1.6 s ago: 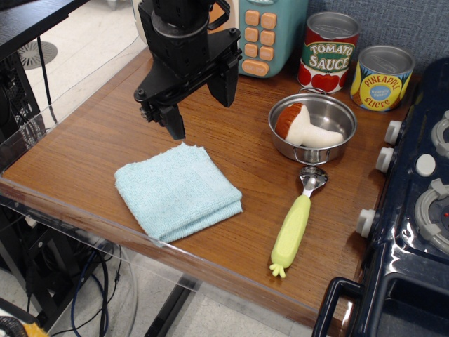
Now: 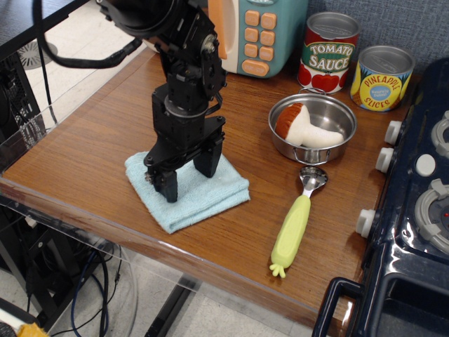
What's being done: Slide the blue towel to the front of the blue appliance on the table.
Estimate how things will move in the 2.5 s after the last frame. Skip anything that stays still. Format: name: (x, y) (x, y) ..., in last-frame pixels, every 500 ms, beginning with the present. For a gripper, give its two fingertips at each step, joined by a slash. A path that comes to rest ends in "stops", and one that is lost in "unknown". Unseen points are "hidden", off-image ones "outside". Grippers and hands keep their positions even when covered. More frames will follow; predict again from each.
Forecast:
light blue folded towel: (187, 183) (189, 148) (180, 116) (166, 97) stops
black robot gripper: (171, 201)/(208, 176) (175, 162)/(207, 140) (168, 125)/(195, 104) (154, 102)/(178, 82) (150, 100)/(174, 79) (127, 66)/(149, 40)

